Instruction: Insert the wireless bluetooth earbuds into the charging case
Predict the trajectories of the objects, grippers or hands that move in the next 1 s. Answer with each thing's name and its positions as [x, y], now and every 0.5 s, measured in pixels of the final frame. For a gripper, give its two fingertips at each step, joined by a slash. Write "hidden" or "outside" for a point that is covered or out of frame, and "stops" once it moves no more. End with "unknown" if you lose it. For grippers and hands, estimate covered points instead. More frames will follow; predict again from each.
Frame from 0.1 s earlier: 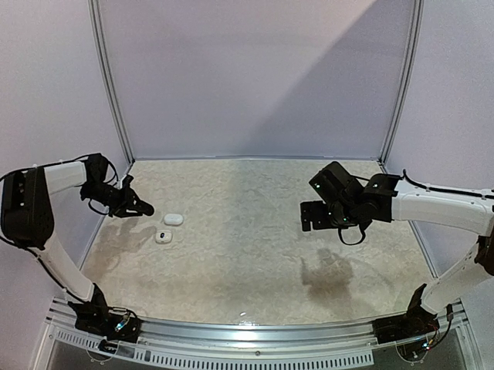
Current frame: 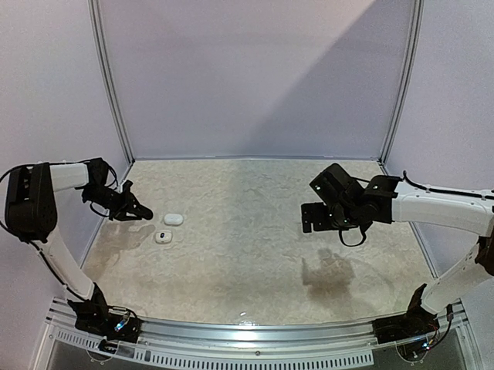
black earbud charging case: [144, 213] [146, 224] [146, 226]
robot's left gripper: [142, 217]/[146, 213] [140, 231]/[151, 221] [120, 220]/[140, 207]
robot's right gripper: [303, 219]/[336, 217] [303, 220]/[335, 218] [338, 207]/[367, 213]

